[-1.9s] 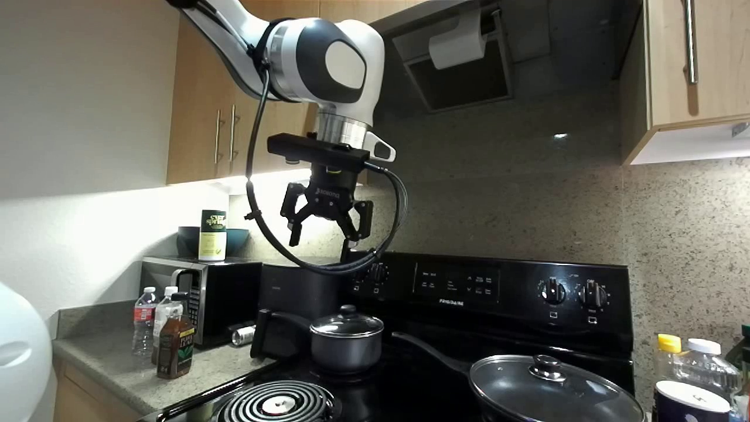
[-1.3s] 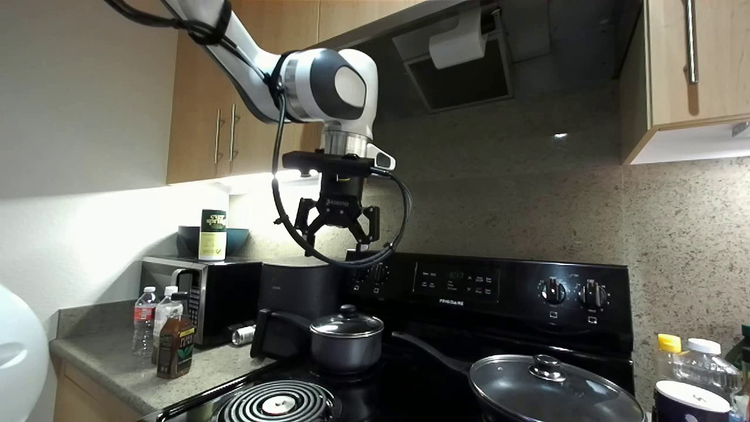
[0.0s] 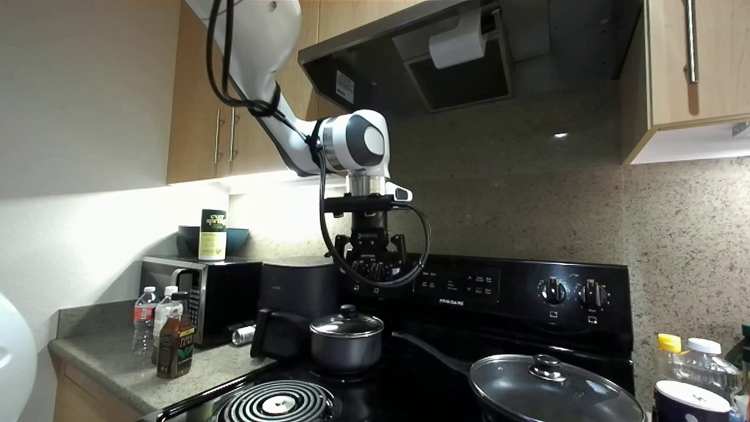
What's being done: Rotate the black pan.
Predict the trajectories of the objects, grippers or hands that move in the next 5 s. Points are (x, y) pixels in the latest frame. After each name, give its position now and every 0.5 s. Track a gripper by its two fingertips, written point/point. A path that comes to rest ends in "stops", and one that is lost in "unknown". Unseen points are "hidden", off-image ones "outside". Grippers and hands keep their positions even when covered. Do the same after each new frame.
gripper: (391, 287)/(352, 286) (404, 303)/(364, 303) (402, 304)/(362, 304) (406, 318)/(369, 319) (406, 322)/(370, 323) (428, 332)/(396, 335) (424, 341)/(404, 343) (421, 340)/(408, 342) (422, 340)/(409, 342) (425, 335)/(399, 336) (425, 329)/(397, 331)

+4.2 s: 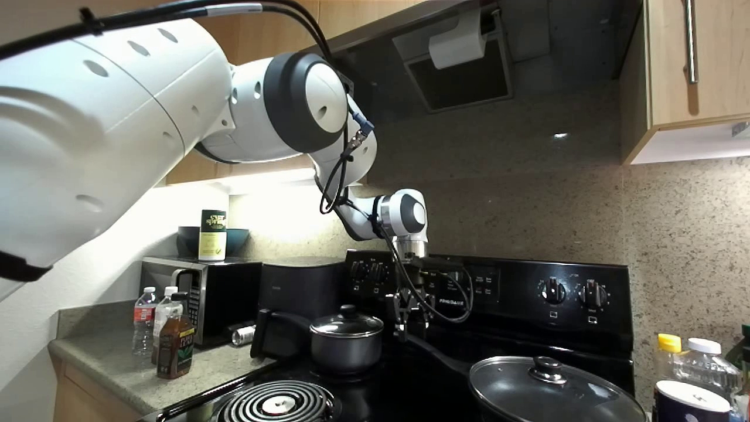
gripper: (423, 339)/(405, 342) (424, 332)/(396, 332) (425, 331)/(397, 334) (418, 338)/(390, 338) (418, 348)/(392, 348) (433, 346)/(406, 347) (430, 342)/(403, 343) (424, 352)/(399, 355) (425, 358)/(399, 359) (430, 362)/(403, 363) (420, 368)/(392, 368)

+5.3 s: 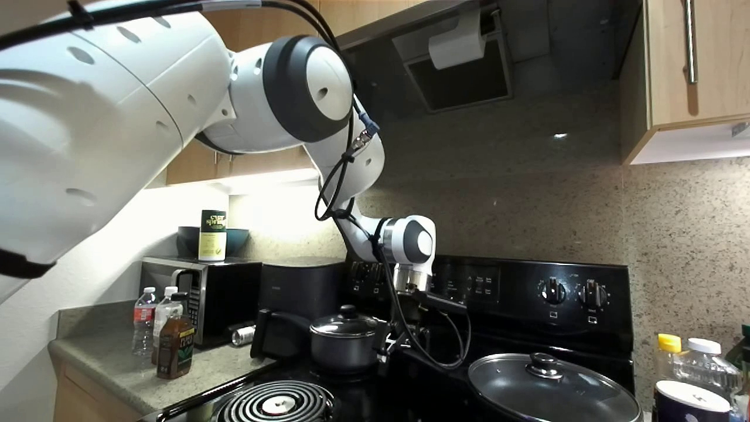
black pan with glass lid: (541, 388) (541, 389) (546, 394) (557, 401) (561, 400) (562, 400) (562, 400) (562, 400) (562, 400) (560, 400) (555, 402)
gripper: (414, 377)/(385, 376) (422, 390)/(390, 388) (436, 409)/(404, 409) (447, 420)/(415, 419) (421, 377)/(395, 379) (406, 346)/(383, 350) (421, 342)/(400, 349) (425, 369)/(404, 376) (432, 376)/(410, 382) (435, 383)/(410, 387) (433, 400)/(404, 403)

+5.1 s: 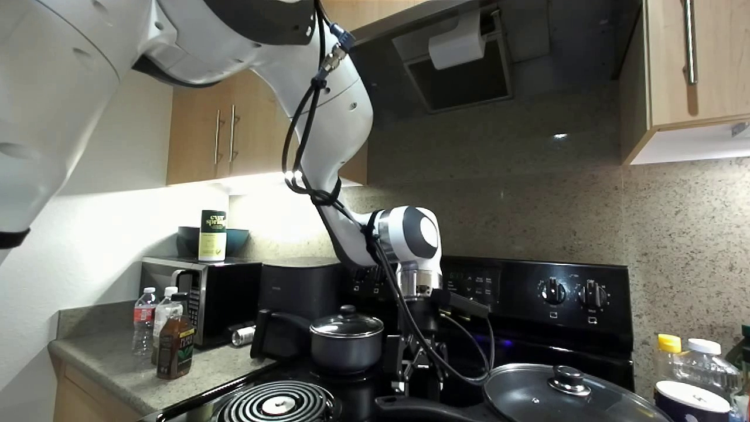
gripper: (436, 407)/(404, 409) outside (455, 419)/(418, 421) (443, 411)/(403, 411) (430, 383)/(383, 382) (471, 400)/(412, 393) (465, 406)/(405, 393) (457, 420)/(401, 394) outside/(421, 398) outside/(407, 421) outside

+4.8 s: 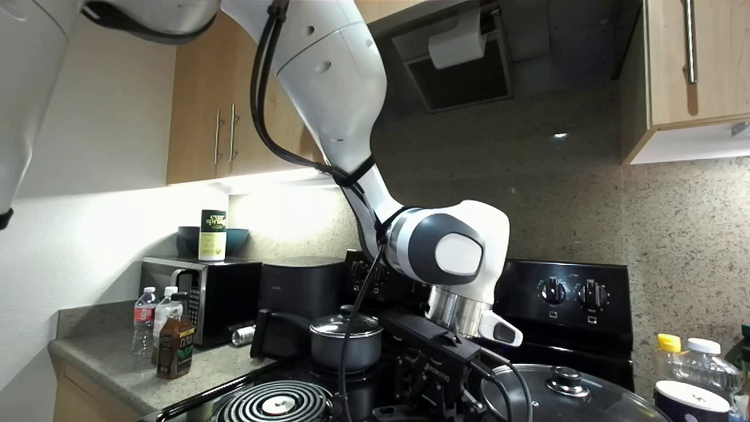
black pan with glass lid: (553, 404) (533, 398) (513, 392) (496, 388) (480, 386) (476, 385) (481, 385) (488, 385) (497, 386) (513, 389) (529, 392)

